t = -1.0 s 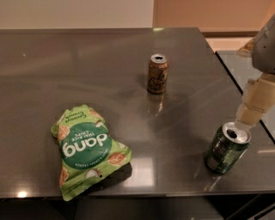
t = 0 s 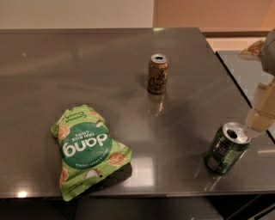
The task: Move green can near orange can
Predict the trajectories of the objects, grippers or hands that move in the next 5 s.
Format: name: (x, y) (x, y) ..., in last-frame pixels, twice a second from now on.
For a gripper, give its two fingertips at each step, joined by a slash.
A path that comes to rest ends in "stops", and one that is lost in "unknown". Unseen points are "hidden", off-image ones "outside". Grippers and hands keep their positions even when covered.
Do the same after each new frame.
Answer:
green can: (227, 148) (227, 148) (227, 148) (227, 148) (227, 148) (228, 149) (229, 136) (218, 104) (200, 82) (186, 81) (177, 84)
robot gripper: (238, 56)/(250, 134) (239, 63)/(256, 147) (232, 82)/(257, 166) (223, 102)/(252, 182) (214, 119)/(239, 186) (214, 128)/(224, 164) (217, 119)/(225, 148) (209, 87)/(212, 112) (193, 66)/(192, 88) (180, 65)/(177, 85) (172, 69)/(168, 87)

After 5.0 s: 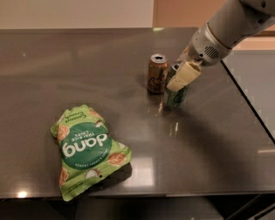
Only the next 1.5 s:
robot gripper: (172, 69)/(168, 87) (170, 71)/(165, 89) (171, 71)/(166, 90) (173, 61)/(167, 98)

